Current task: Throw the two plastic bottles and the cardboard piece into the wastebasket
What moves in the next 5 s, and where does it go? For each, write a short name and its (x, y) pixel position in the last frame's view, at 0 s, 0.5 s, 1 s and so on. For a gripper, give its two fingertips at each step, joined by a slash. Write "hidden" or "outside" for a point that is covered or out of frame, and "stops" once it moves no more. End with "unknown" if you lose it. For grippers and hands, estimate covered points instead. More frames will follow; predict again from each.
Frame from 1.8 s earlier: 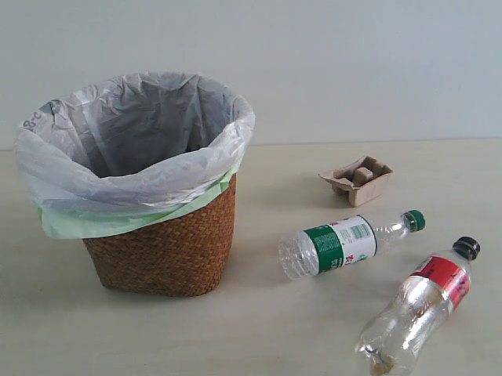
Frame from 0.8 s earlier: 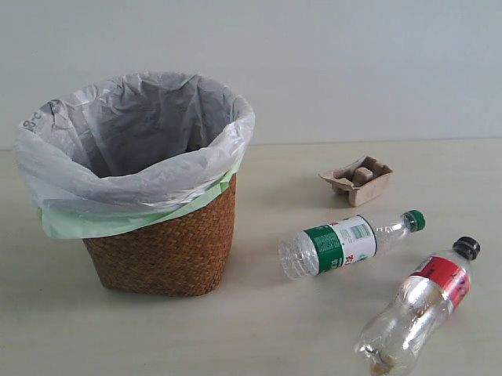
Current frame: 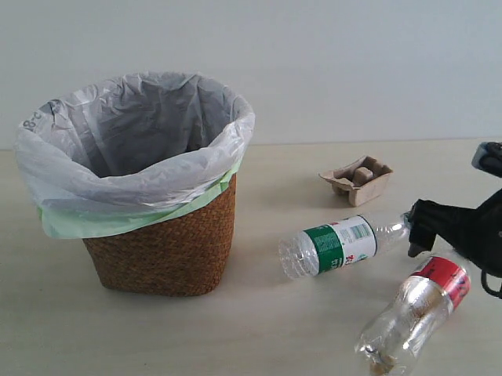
clear bottle with red label: (420, 307) (461, 324) (471, 291) (416, 27) (362, 16) (362, 12) (259, 10) (168, 8) (232, 7) (297, 7) (373, 12)
robot's right gripper: (415, 252)/(497, 290) (441, 289)/(499, 315) (451, 256)/(495, 271) outside outside outside outside outside outside outside outside

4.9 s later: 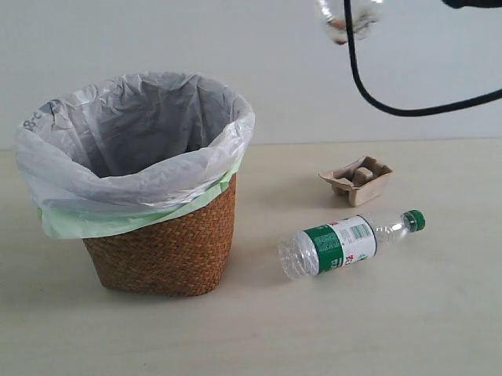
clear bottle with red label: (348, 6) (309, 20) (137, 16) hidden hidden hidden hidden hidden hidden hidden hidden
clear bottle with green label: (348, 244) (348, 244) (348, 244) (348, 244) (348, 244) (348, 244) (348, 244) (348, 244) (341, 256) (336, 263) (345, 182)
robot's right gripper: outside outside outside outside (340, 49)/(421, 61) (353, 145)/(409, 184) (380, 208)/(442, 246) (370, 205)/(426, 250) (363, 220)/(416, 266) (353, 227)/(380, 250) (362, 70)/(397, 82)

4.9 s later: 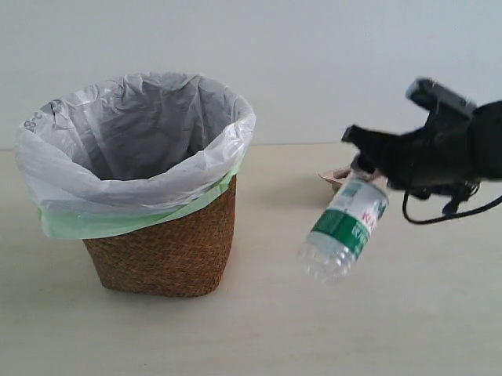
clear bottle with green label: (348, 219) (330, 31) (373, 33) (273, 74) (147, 23) (369, 27) (247, 17) (191, 8) (335, 27) (309, 67) hidden
robot's right gripper: (356, 157)/(387, 174) outside outside outside outside outside outside outside outside outside outside

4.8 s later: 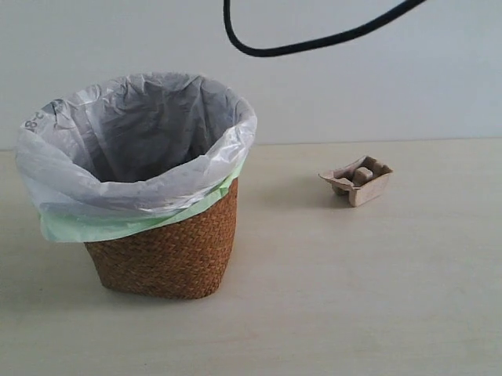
brown cardboard tray piece: (358, 180) (358, 180) (358, 180) (358, 180) (355, 180) (328, 178) (349, 212) (352, 242) (358, 251) (358, 236) (291, 149)
robot's right gripper: outside (357, 37)/(447, 9) (351, 118)/(406, 147) (335, 147)/(382, 177) (337, 169)/(382, 198) (329, 177)/(346, 187) (336, 205)/(358, 209) (328, 227)/(387, 228) (315, 253)/(375, 242) (351, 247)/(369, 244) (327, 64)/(348, 66)

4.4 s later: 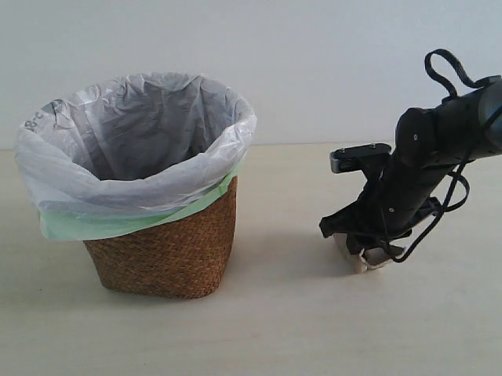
brown cardboard tray piece: (367, 248) (300, 160) (232, 73) (193, 13) (231, 28) (217, 20) (292, 10) (358, 35) (200, 85) (153, 163) (149, 174)
robot's right gripper: (351, 249)/(369, 245) (334, 90)/(355, 91) (245, 25)/(269, 33) (201, 17)/(225, 22) (389, 19)/(418, 10) outside (272, 28)/(297, 24) (350, 33)/(377, 28) outside outside/(217, 29) (291, 81)/(291, 81)

